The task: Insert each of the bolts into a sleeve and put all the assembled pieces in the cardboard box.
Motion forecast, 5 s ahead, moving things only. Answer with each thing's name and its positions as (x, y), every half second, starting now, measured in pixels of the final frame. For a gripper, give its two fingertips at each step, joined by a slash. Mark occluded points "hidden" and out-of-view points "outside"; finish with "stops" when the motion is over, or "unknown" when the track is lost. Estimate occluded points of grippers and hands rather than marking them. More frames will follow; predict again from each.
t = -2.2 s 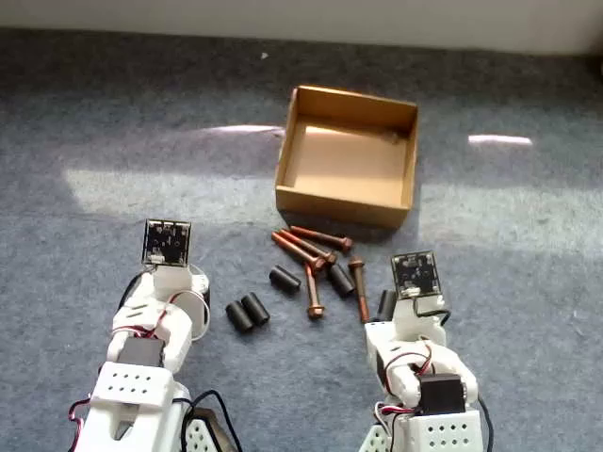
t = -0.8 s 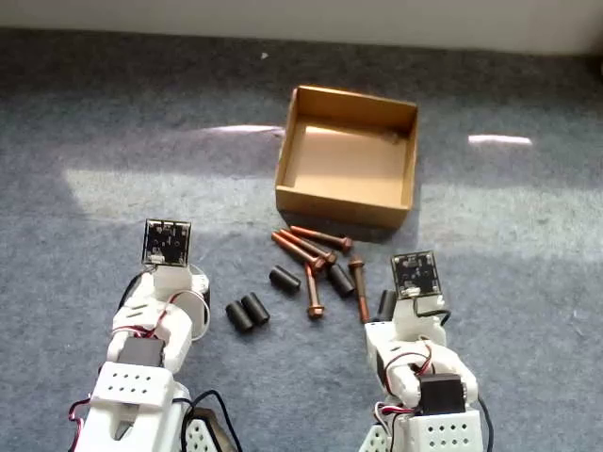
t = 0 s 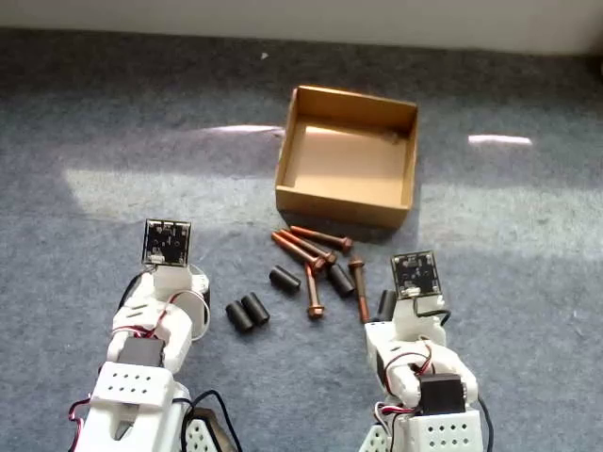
black sleeve: (340, 280) (340, 280) (340, 280) (340, 280) (340, 280) hidden hidden hidden hidden hidden (433, 276)
left gripper: (186, 295)/(193, 297) (190, 295)/(198, 297) (190, 296)/(198, 298) (178, 300)/(185, 302) (162, 306)/(170, 308) (161, 307)/(168, 309) (160, 307)/(168, 309) (160, 307)/(168, 309) (158, 303)/(166, 305) (156, 297)/(163, 299) (163, 291)/(171, 293)
right gripper: (383, 321)/(390, 320) (370, 322)/(377, 320) (384, 311)/(392, 309) (396, 298)/(406, 296) (376, 288)/(390, 284) (338, 287)/(359, 276) (329, 292)/(356, 277) (332, 288)/(352, 276) (359, 285)/(379, 278) (393, 281)/(413, 280) (422, 279)/(443, 282)

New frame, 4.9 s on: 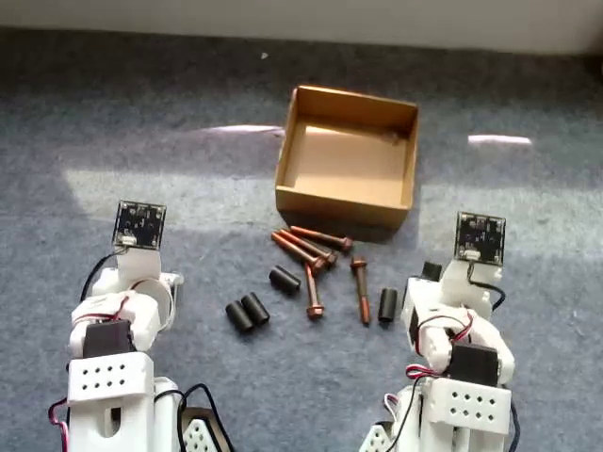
black sleeve: (431, 276) (443, 277) (456, 279) (468, 281) (468, 281) (468, 281) (468, 281) (468, 281) (468, 281) (467, 280) (415, 258)
copper bolt: (362, 290) (362, 290) (362, 290) (362, 290) (362, 290) (362, 290) (362, 290) (361, 290) (358, 288) (344, 274) (312, 231)
left gripper: (154, 293)/(161, 295) (203, 285)/(213, 287) (252, 278)/(264, 280) (301, 270)/(316, 272) (324, 274)/(349, 278) (335, 276)/(361, 280) (343, 276)/(369, 282) (350, 277)/(374, 283) (354, 277)/(368, 282) (341, 263)/(353, 267) (307, 222)/(321, 226)
right gripper: (419, 279)/(441, 282) (432, 279)/(453, 284) (444, 279)/(465, 286) (457, 280)/(478, 288) (457, 280)/(478, 288) (457, 280)/(478, 288) (457, 280)/(478, 288) (457, 280)/(478, 288) (457, 280)/(478, 288) (455, 279)/(476, 287) (403, 261)/(425, 262)

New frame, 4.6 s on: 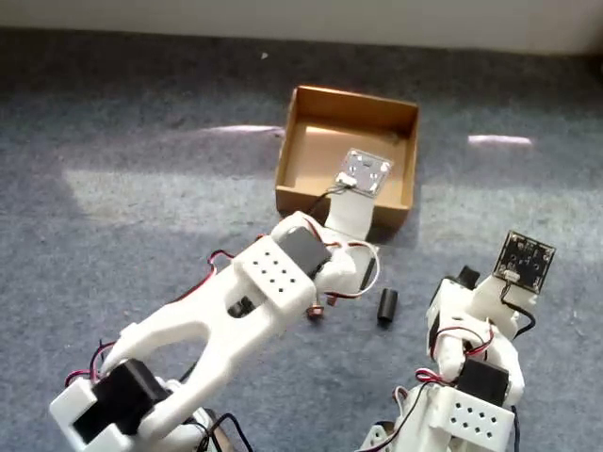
black sleeve: (466, 280) (402, 252) (338, 225) (321, 217) (310, 212) (304, 214) hidden hidden hidden (306, 214) (317, 214)
copper bolt: (341, 270) (304, 221) (268, 171) (264, 157) (277, 155) (291, 164) (293, 170) (297, 185) (300, 204) (306, 215) (317, 217)
left gripper: (337, 260)/(350, 264) (299, 213)/(313, 217) (261, 166)/(277, 169) (258, 153)/(275, 154) (270, 151)/(288, 152) (284, 159)/(302, 161) (286, 165)/(305, 166) (289, 179)/(307, 182) (291, 198)/(308, 202) (292, 212)/(311, 219) (290, 218)/(315, 231)
right gripper: (455, 279)/(476, 287) (390, 256)/(412, 256) (325, 234)/(349, 225) (307, 225)/(332, 216) (297, 220)/(321, 209) (293, 223)/(315, 210) (289, 224)/(312, 212) (289, 224)/(312, 212) (289, 224)/(312, 212) (293, 222)/(317, 211) (302, 218)/(330, 208)

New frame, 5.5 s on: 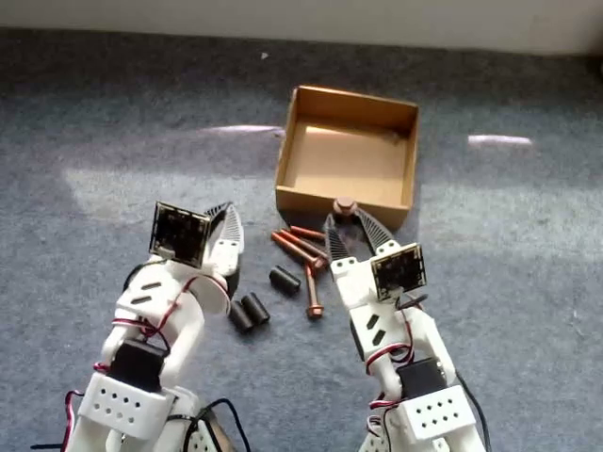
black sleeve: (345, 217) (355, 247) (358, 197) (372, 143) hidden hidden hidden hidden (385, 172) stops
copper bolt: (345, 219) (355, 252) (359, 203) (373, 150) hidden hidden hidden hidden (386, 179) stops
left gripper: (229, 202)/(234, 205) (166, 245)/(172, 246) (166, 245)/(172, 246) (166, 245)/(172, 246) (166, 245)/(172, 246) (166, 245)/(172, 246) (160, 245)/(167, 246) (154, 245)/(161, 246) stops
right gripper: (330, 216)/(356, 209) (344, 253)/(367, 248) (346, 204)/(369, 199) (363, 149)/(383, 144) (372, 175)/(393, 171) (372, 174)/(399, 169) (336, 216)/(360, 206) (299, 258)/(320, 243) (274, 284)/(293, 265) (273, 286)/(290, 267) (278, 284)/(291, 268)

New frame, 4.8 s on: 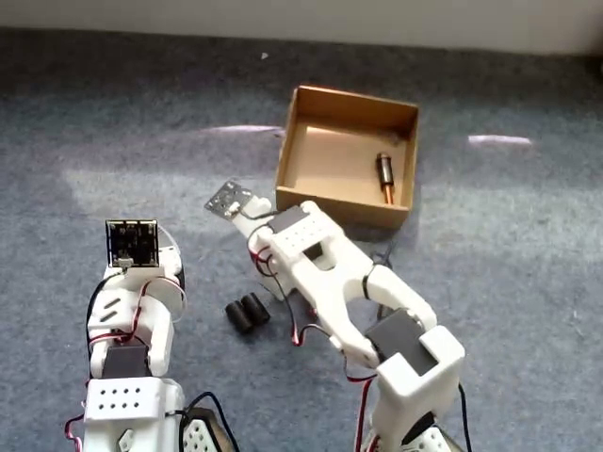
black sleeve: hidden hidden hidden hidden (415, 277) (423, 272) (432, 269) stops
left gripper: (151, 245)/(157, 246) (151, 245)/(157, 246) (151, 246)/(158, 247) (154, 249)/(163, 251) (171, 237)/(185, 251) (207, 232)/(218, 257) (247, 237)/(248, 261) (295, 242)/(292, 263) (302, 245)/(299, 264) (310, 248)/(306, 266) (302, 244)/(299, 257)
right gripper: (278, 286)/(291, 270) (290, 282)/(304, 268) (344, 285)/(363, 275) (381, 286)/(402, 282) (401, 283)/(422, 282) (413, 275)/(434, 276) (420, 271)/(442, 275) stops

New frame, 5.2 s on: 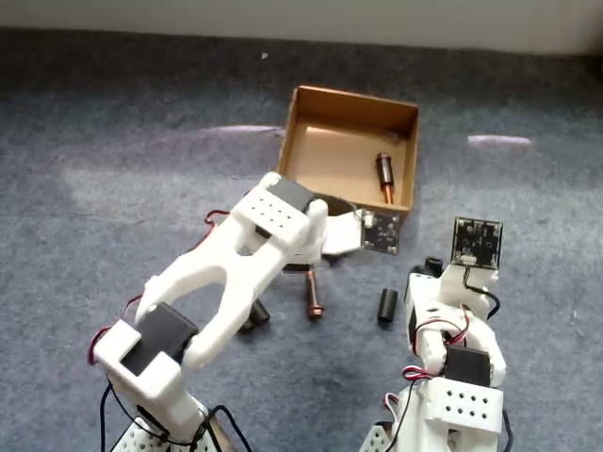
black sleeve: (432, 269) (428, 269) (409, 268) (390, 265) (353, 241) (318, 220) (293, 224) stops
copper bolt: hidden hidden hidden hidden hidden (241, 192) (255, 184) (267, 192) (278, 203) (287, 216) (290, 223)
left gripper: (299, 242)/(296, 253) (282, 240)/(283, 251) (267, 234)/(274, 244) (253, 227)/(265, 235) (240, 206)/(256, 212) (230, 187)/(249, 191) (240, 180)/(260, 183) (251, 188)/(272, 192) (263, 199)/(283, 204) (273, 213)/(292, 218) (278, 221)/(295, 227)
right gripper: (421, 271)/(443, 275) (416, 271)/(438, 274) (397, 270)/(420, 271) (377, 267)/(401, 267) (340, 244)/(364, 240) (303, 223)/(328, 215) (279, 229)/(303, 217) stops

